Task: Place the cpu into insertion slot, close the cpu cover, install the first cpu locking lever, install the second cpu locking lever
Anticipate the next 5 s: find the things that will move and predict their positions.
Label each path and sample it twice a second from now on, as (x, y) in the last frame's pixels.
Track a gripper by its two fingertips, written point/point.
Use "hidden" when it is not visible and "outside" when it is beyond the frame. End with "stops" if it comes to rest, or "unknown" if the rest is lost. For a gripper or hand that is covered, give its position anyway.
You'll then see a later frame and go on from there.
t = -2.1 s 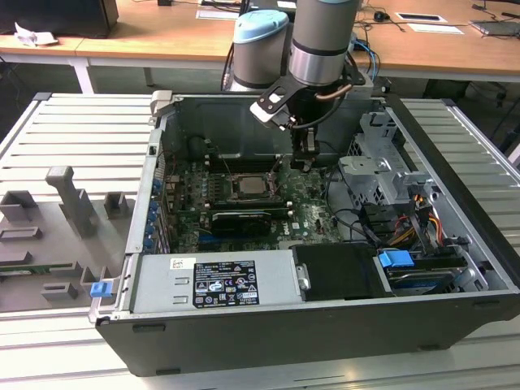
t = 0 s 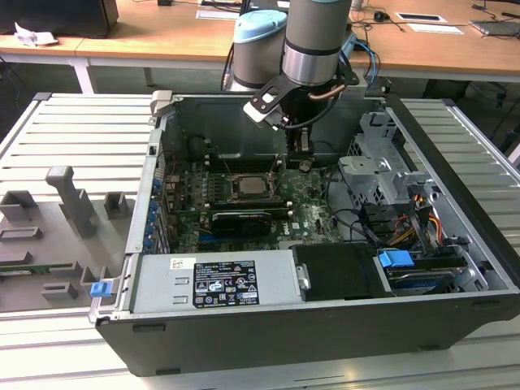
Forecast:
metal CPU socket cover: (275, 175) (275, 175) (274, 175) (274, 174) (273, 174) (272, 174) (271, 173) (270, 173) (263, 178) (253, 185) (253, 185)
gripper: (292, 171)/(291, 170) (290, 171)/(290, 170) (290, 171)/(290, 170) (289, 171)/(289, 170) (288, 171)/(288, 170) (287, 171)/(287, 170) (286, 171)/(286, 171) (285, 171)/(285, 171) (282, 171)/(282, 171) (278, 172)/(277, 172) (271, 176)/(271, 175)

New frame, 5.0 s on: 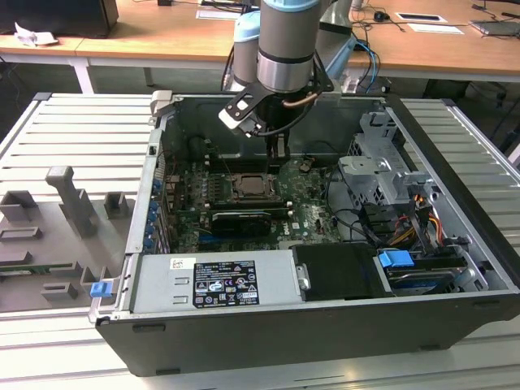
gripper: (271, 176)/(271, 175) (258, 176)/(258, 176) (254, 177)/(254, 177) (252, 177)/(252, 177) (252, 177)/(252, 177) (252, 175)/(252, 175) (253, 173)/(253, 172) (253, 166)/(253, 166) (254, 161)/(254, 161) stops

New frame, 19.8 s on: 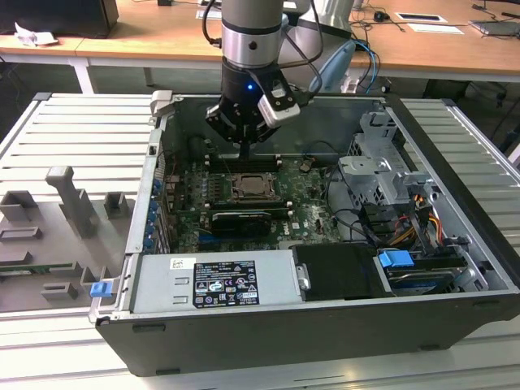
gripper: (244, 162)/(243, 162) (241, 162)/(241, 162) (238, 162)/(238, 162) (235, 162)/(235, 162) (230, 162)/(230, 162) (227, 162)/(227, 162) (223, 162)/(223, 162) (220, 162)/(220, 162) (217, 163)/(216, 163) (212, 163)/(212, 163) (211, 163)/(211, 163)

